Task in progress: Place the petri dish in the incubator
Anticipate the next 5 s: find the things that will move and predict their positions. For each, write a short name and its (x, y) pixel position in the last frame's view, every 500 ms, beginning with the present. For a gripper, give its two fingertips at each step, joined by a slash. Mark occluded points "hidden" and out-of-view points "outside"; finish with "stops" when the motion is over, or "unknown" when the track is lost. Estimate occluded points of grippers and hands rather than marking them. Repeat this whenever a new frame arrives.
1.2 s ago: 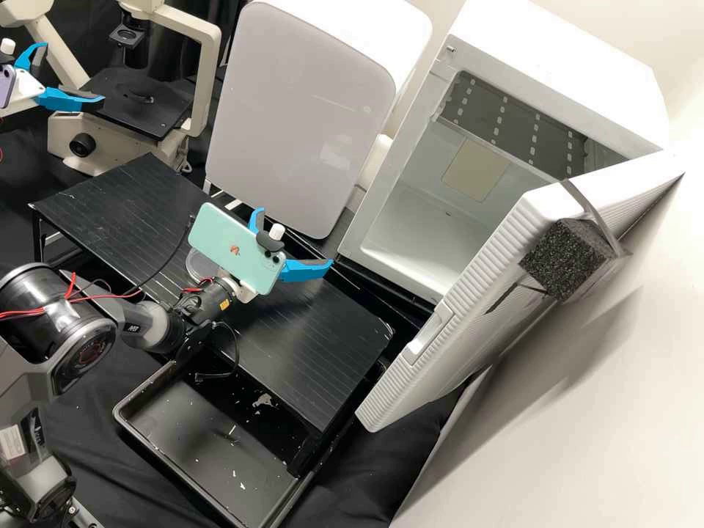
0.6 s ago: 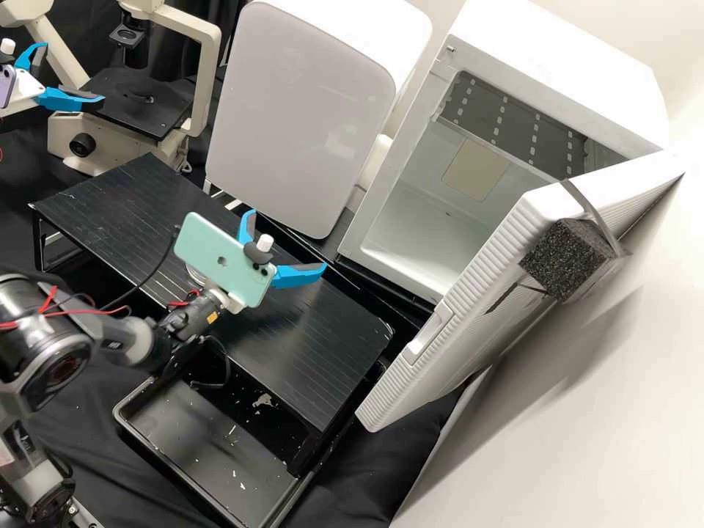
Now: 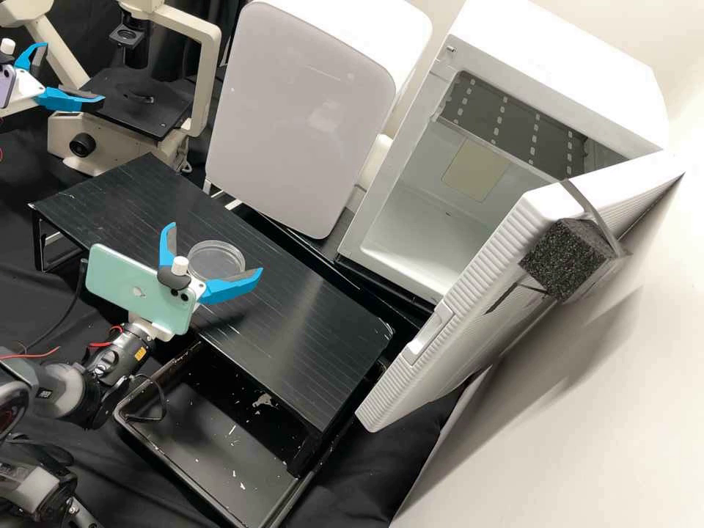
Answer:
clear petri dish: (216, 264) (216, 264) (216, 264) (216, 264) (215, 264) (227, 266) (288, 280) (371, 277) (425, 265) (436, 256) (433, 254)
right gripper: (175, 222)/(262, 268) (176, 236)/(261, 283) (179, 238)/(263, 284) (182, 237)/(260, 277) (185, 237)/(253, 272) (203, 240)/(262, 272) (269, 250)/(321, 292) (356, 246)/(404, 294) (413, 236)/(456, 287) (426, 231)/(465, 280) (423, 230)/(466, 273)

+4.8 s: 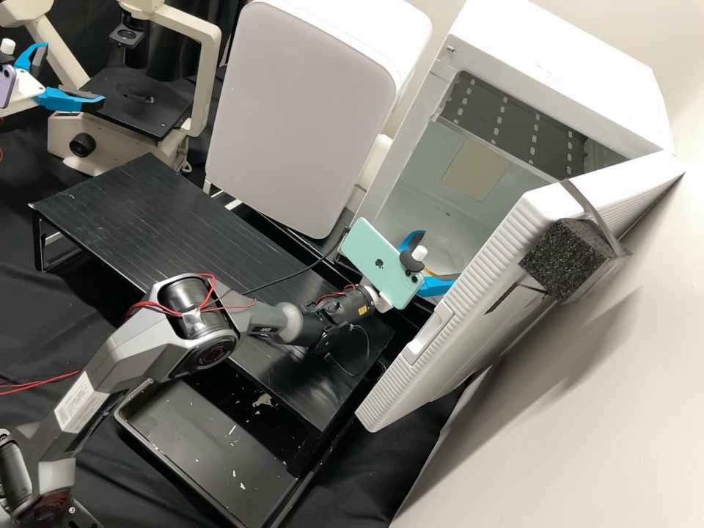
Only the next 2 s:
right gripper: (425, 231)/(466, 275) (421, 228)/(465, 270) (415, 226)/(464, 276) (403, 221)/(462, 280) (396, 217)/(460, 277)

